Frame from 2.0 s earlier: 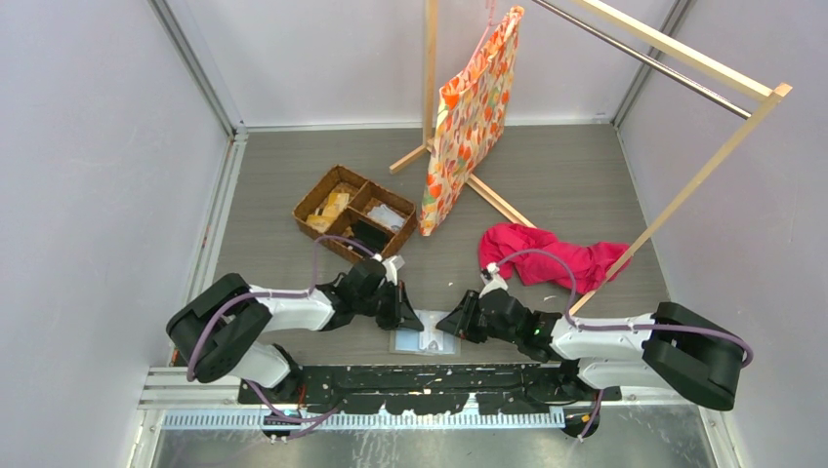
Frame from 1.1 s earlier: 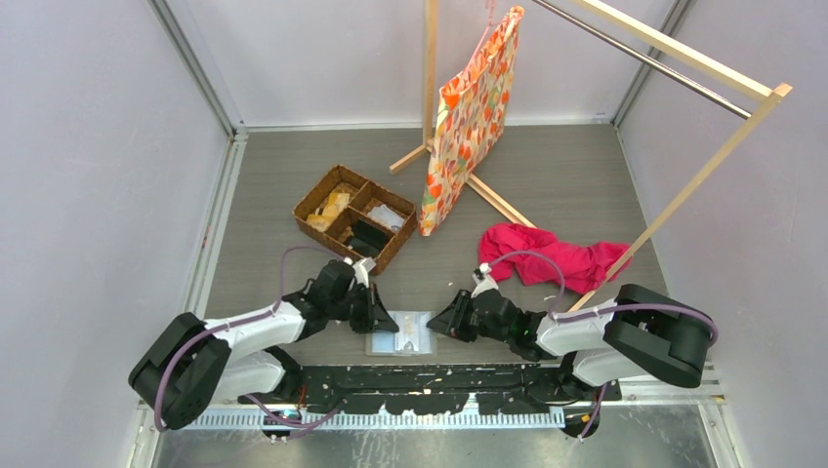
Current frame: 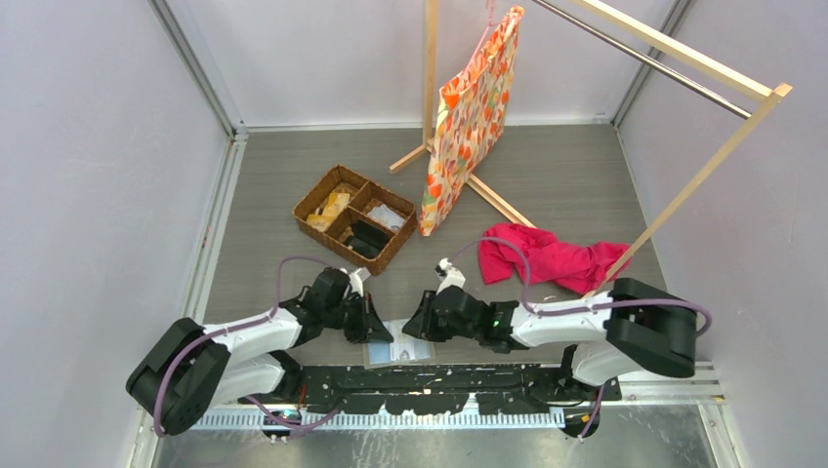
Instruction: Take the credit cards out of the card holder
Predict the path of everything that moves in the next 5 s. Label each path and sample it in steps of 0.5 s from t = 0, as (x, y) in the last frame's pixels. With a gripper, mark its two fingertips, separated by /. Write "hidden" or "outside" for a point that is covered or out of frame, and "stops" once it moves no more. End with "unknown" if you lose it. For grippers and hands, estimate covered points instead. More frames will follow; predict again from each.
white credit card: (404, 341) (408, 338) (414, 333) (412, 331) (407, 330) (400, 330) (389, 325) (389, 304) (392, 256) (386, 201) (383, 203)
robot's left gripper: (391, 338)/(391, 338) (395, 336)/(395, 336) (408, 327)/(408, 327) (400, 326)/(400, 326) (398, 325)/(398, 325) (393, 326)/(393, 326) (379, 317)/(379, 317) (382, 309)/(382, 309) (384, 245)/(384, 245) (379, 198)/(379, 198) (375, 203)/(375, 203)
robot's right gripper: (405, 329)/(411, 329) (411, 329)/(417, 330) (427, 326)/(433, 327) (438, 326)/(442, 328) stops

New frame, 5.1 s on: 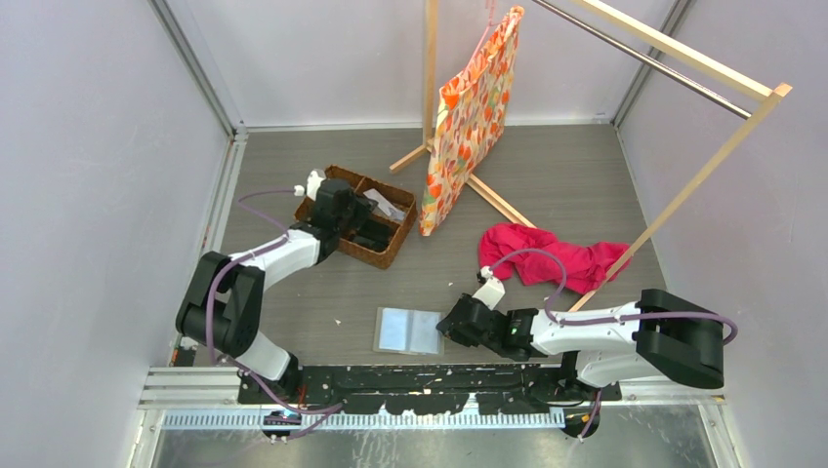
robot's left gripper: (374, 202)/(375, 202) (377, 208)/(380, 201) (373, 215)/(378, 211) (378, 304)/(383, 303) (389, 323)/(395, 322) stops

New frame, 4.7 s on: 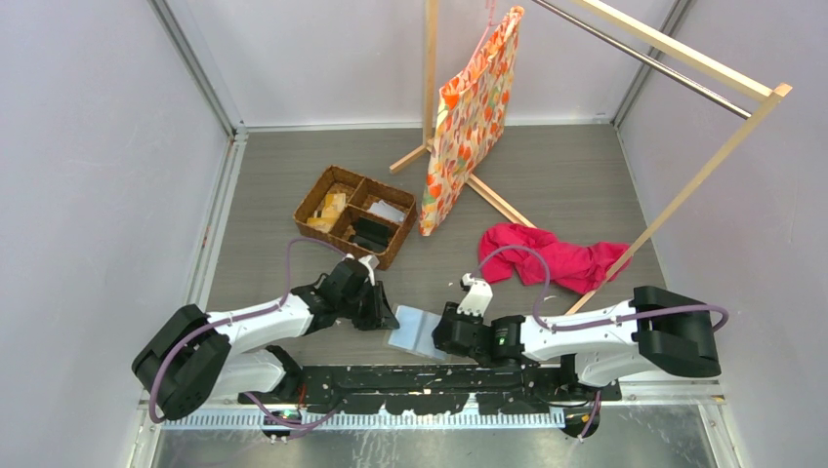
light blue card holder: (422, 334) (420, 333) (411, 330) (405, 326) (405, 325) (408, 323) (409, 325) (406, 326) stops
robot's left gripper: (393, 325)/(398, 324) (389, 326)/(394, 325) (369, 307)/(375, 306) (366, 309)/(372, 307) (370, 330)/(376, 328) (376, 327)/(382, 325) (371, 329)/(377, 327) (362, 316)/(369, 314) (395, 314)/(401, 313) (382, 326)/(389, 325) (386, 323)/(392, 322)
robot's right gripper: (434, 333)/(445, 334) (422, 332)/(433, 333) (406, 324)/(416, 324) (412, 315)/(421, 316) (423, 325)/(433, 329) (417, 323)/(427, 326) (392, 318)/(402, 319) (387, 303)/(399, 305) (427, 314)/(438, 319) (424, 317)/(434, 321) (413, 314)/(423, 317)

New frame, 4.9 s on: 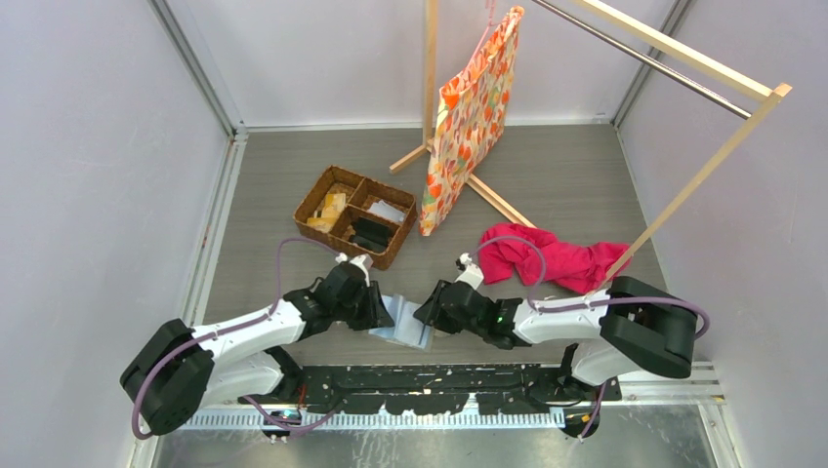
light blue card holder: (402, 322) (396, 323) (387, 325) (386, 325) (385, 325) (386, 324) (393, 323) stops
robot's left gripper: (386, 323)/(392, 322) (385, 323)/(392, 322) (373, 319)/(381, 318) (376, 323)/(383, 322) (373, 320)/(380, 319) (361, 322)/(368, 320) (369, 319)/(376, 318) stops
robot's right gripper: (415, 314)/(425, 318) (407, 316)/(417, 318) (398, 314)/(408, 316) (409, 313)/(420, 316) (403, 318)/(414, 321) (402, 318)/(412, 321) (403, 317)/(413, 320) (407, 311)/(418, 314) (414, 310)/(426, 313) (410, 314)/(421, 317) (395, 315)/(406, 318)

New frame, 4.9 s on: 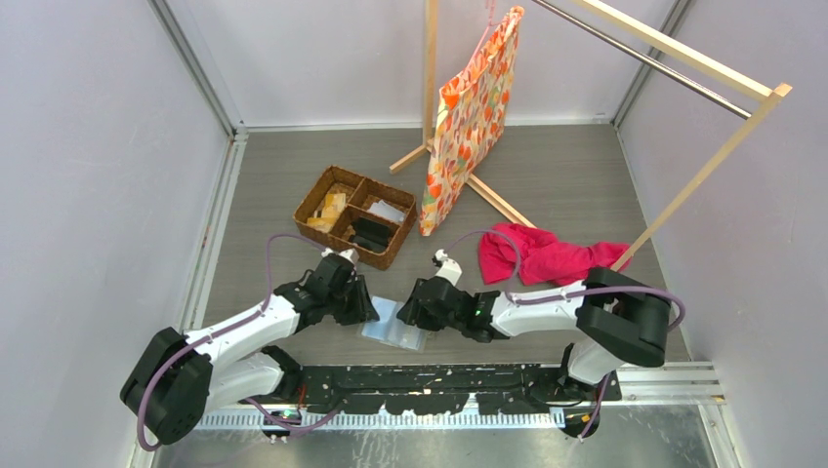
robot's left gripper: (371, 319)/(377, 317) (356, 311)/(363, 309) (350, 293)/(357, 291) (358, 323)/(365, 321) (362, 325)/(369, 323) (366, 323)/(373, 321) (366, 324)/(373, 321) (367, 324)/(373, 321) (367, 324)/(373, 321) (361, 326)/(367, 324) (354, 320)/(361, 318)
robot's right gripper: (399, 315)/(410, 317) (371, 315)/(381, 317) (357, 312)/(367, 314) (402, 315)/(413, 317) (399, 315)/(410, 318) (403, 312)/(414, 315) (413, 314)/(424, 317) (410, 315)/(421, 318) (400, 316)/(411, 318) (382, 313)/(393, 315) (372, 316)/(384, 317)

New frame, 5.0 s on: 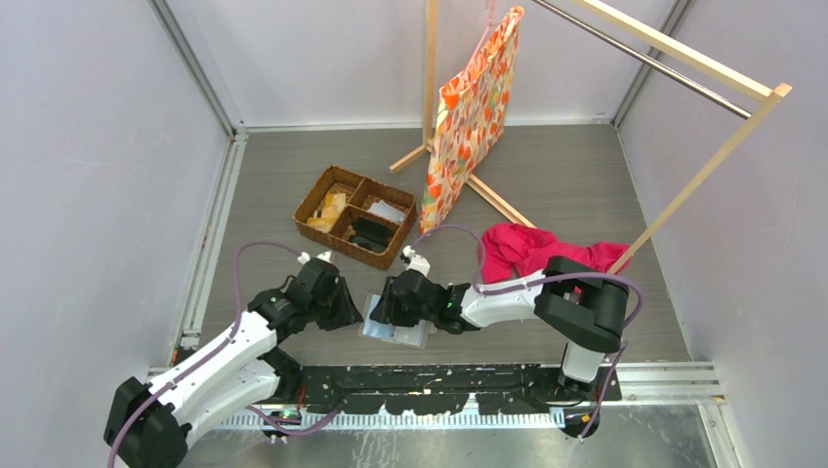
robot's left gripper: (354, 320)/(361, 318) (365, 330)/(371, 327) (371, 327)/(376, 324) (371, 323)/(377, 321) (384, 316)/(390, 314) (394, 320)/(402, 317) stops
robot's right gripper: (372, 316)/(384, 317) (372, 315)/(383, 317) (379, 313)/(388, 315) (410, 310)/(419, 312) (420, 314)/(428, 316) (422, 316)/(429, 318) (420, 318)/(425, 320) stops

